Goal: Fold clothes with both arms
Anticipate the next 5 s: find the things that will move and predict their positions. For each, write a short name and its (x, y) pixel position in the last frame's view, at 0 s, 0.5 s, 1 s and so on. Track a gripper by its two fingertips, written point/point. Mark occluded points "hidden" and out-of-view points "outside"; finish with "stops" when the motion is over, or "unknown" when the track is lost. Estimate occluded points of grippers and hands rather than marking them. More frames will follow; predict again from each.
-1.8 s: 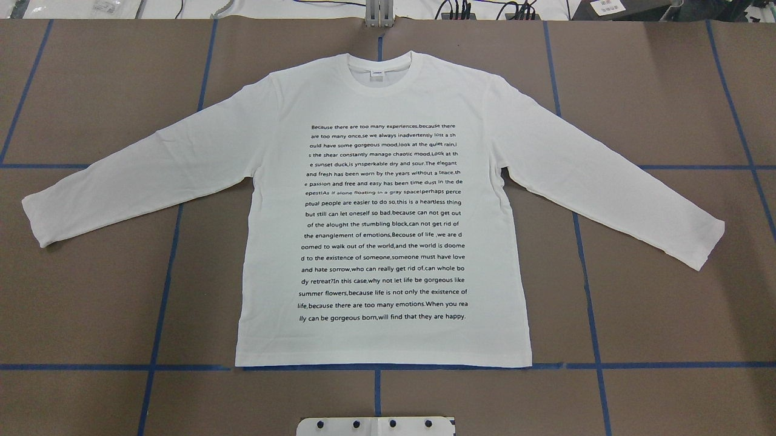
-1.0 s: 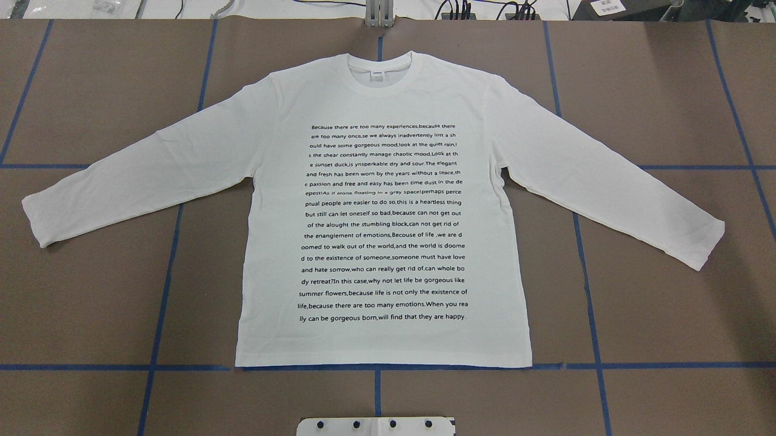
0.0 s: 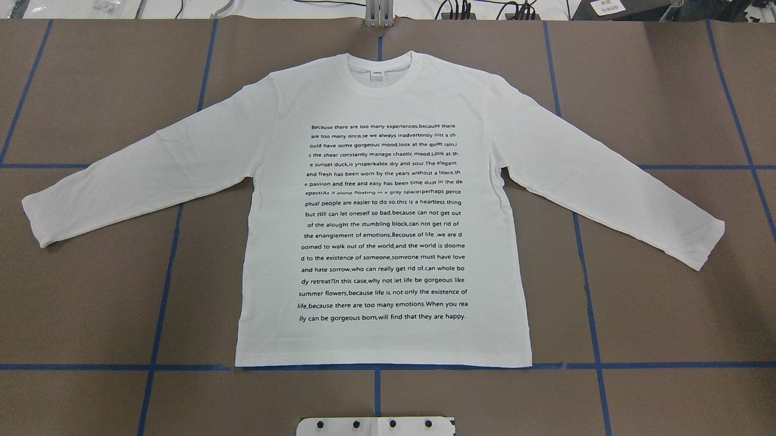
white long-sleeved printed shirt: (380, 208) (380, 208) (380, 208) (380, 208) (380, 208) (380, 208) (379, 208) (377, 206) (365, 204) (353, 205) (349, 208)
robot's right gripper: outside (731, 182)/(771, 181) (707, 210)/(740, 207) (703, 223)/(734, 220) (703, 230)/(730, 227) (709, 230)/(716, 229) (716, 214)/(716, 214) (677, 148)/(677, 148) (576, 83)/(578, 83) (439, 60)/(440, 60) (317, 93)/(318, 93)

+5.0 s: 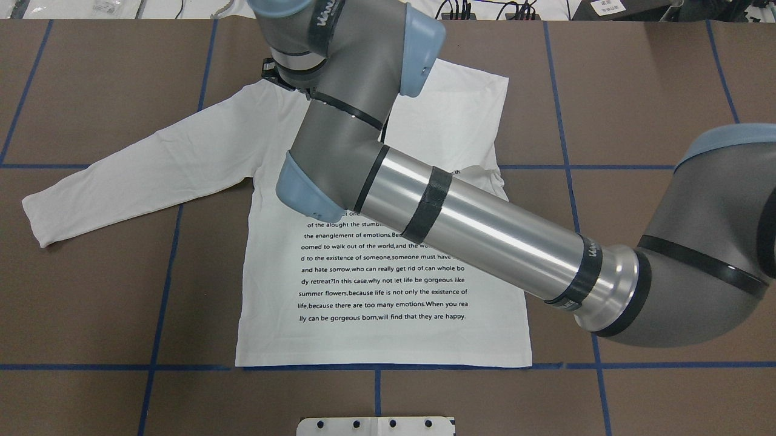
robot's left gripper: outside outside outside outside outside outside outside/(25, 233) (16, 213)/(42, 243) (24, 218)/(49, 248) (32, 224)/(54, 251) (46, 234)/(52, 241)
robot's right gripper: (314, 94)/(315, 94) (267, 99)/(280, 102) (246, 75)/(295, 86) (333, 32)/(384, 42) (465, 19)/(516, 20) (612, 61)/(659, 51) (665, 83)/(713, 73) (669, 86)/(717, 76) stops

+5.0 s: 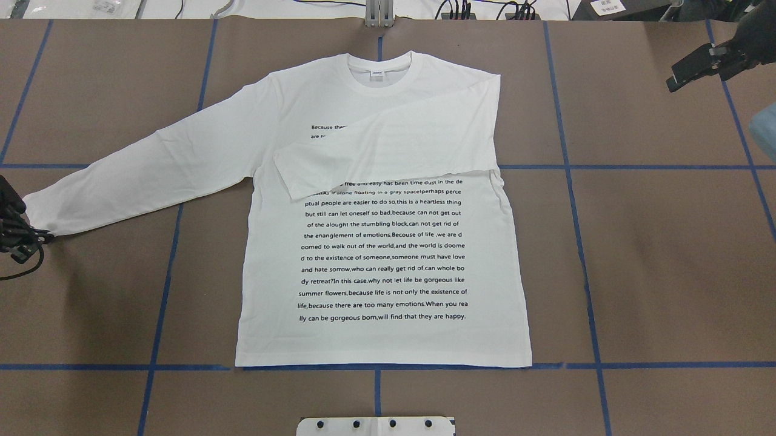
white long-sleeved printed shirt: (348, 210) (355, 208) (362, 206) (372, 209) (380, 212) stops
robot's left gripper: (47, 234)/(52, 240) (53, 203)/(53, 204) (94, 76)/(95, 77) (210, 12)/(211, 13) (346, 58)/(347, 58) (413, 123)/(414, 123) (453, 163)/(454, 164) (422, 156)/(454, 175) (343, 121)/(378, 149) (261, 98)/(292, 128) (234, 97)/(265, 126)
robot's right gripper: (671, 87)/(719, 76) (671, 86)/(719, 76) (672, 85)/(720, 75) (676, 83)/(725, 74) (679, 82)/(728, 73) (680, 82)/(730, 74) (681, 82)/(730, 73) (663, 80)/(712, 70) (570, 90)/(618, 84) (467, 114)/(515, 110) (420, 154)/(465, 148)

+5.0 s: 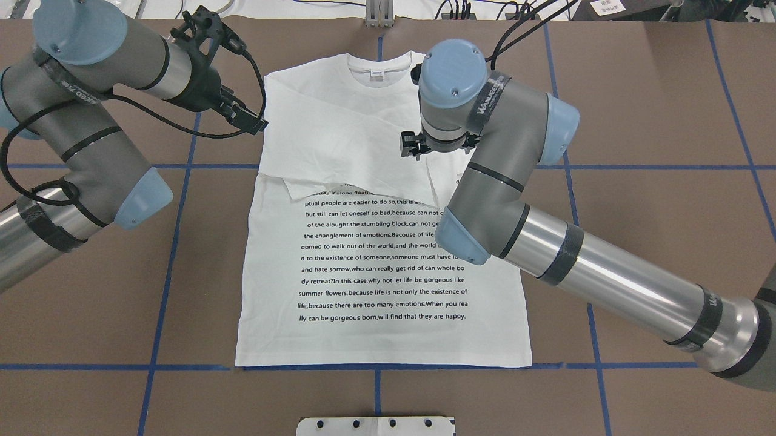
robot's left gripper: (233, 97)/(265, 126) (232, 98)/(263, 126) (230, 102)/(262, 129) (232, 102)/(263, 130) (235, 100)/(267, 127) (227, 127)/(265, 145) (234, 239)/(278, 245) (247, 331)/(290, 331) (244, 346)/(278, 345) (234, 348)/(267, 347) (234, 353)/(263, 353)
robot's right gripper: (420, 155)/(464, 149) (422, 184)/(464, 175) (431, 192)/(472, 182) (455, 191)/(497, 179) (511, 181)/(555, 164) (501, 180)/(551, 173) (491, 233)/(540, 238) (499, 285)/(548, 292) stops

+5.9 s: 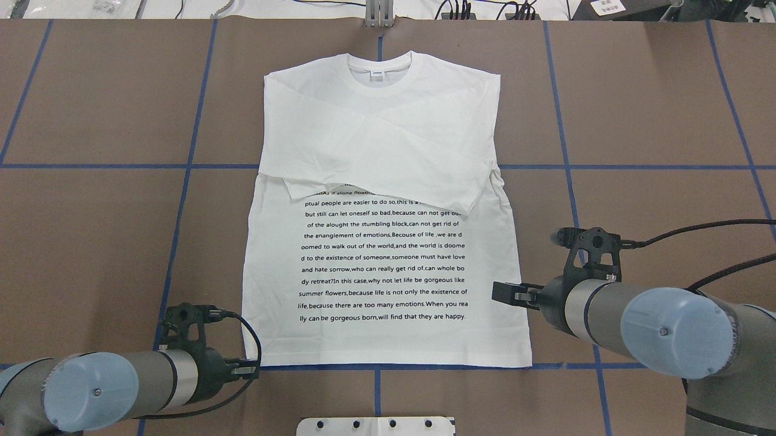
white long-sleeved printed shirt: (382, 216) (383, 216) (384, 215) (384, 214) (384, 214) (384, 214) (386, 216) (389, 239) (387, 250) (382, 213) (382, 197)
robot's left gripper: (251, 364)/(259, 364) (262, 360)/(263, 360) (270, 350)/(271, 350) (267, 338)/(268, 338) (267, 333)/(268, 333) (267, 333)/(268, 333) (267, 333)/(268, 333) (241, 343)/(242, 343) (220, 348)/(222, 348) (226, 252)/(227, 252) (226, 215)/(227, 216)
robot's right gripper: (499, 289)/(548, 295) (509, 294)/(556, 300) (512, 317)/(557, 327) (510, 341)/(539, 349) (513, 352)/(539, 358) (514, 359)/(533, 363) (524, 361)/(525, 361) (556, 373)/(557, 373) (584, 335)/(585, 335) (553, 229)/(555, 229) (526, 164)/(527, 165)

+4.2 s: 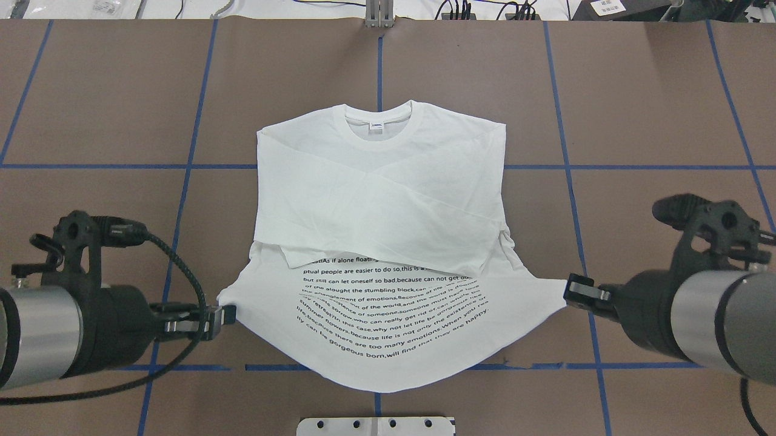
white long-sleeved printed shirt: (384, 243) (381, 202) (383, 195) (384, 194) (380, 185) (380, 179) stops
robot's left gripper: (231, 316)/(232, 316) (218, 227)/(219, 227) (247, 206)/(249, 207) (244, 155)/(245, 155) (249, 116)/(251, 116) (257, 115)/(258, 115) (259, 121)/(260, 121) (246, 126)/(271, 133) (236, 187)/(275, 195) (239, 214)/(274, 221) (256, 231)/(276, 235)
robot's right gripper: (573, 301)/(574, 302) (545, 192)/(547, 192) (523, 162)/(524, 162) (528, 146)/(529, 146) (507, 109)/(508, 109) (496, 99)/(497, 99) (499, 105)/(501, 105) (485, 102)/(515, 106) (478, 100)/(521, 107) stops

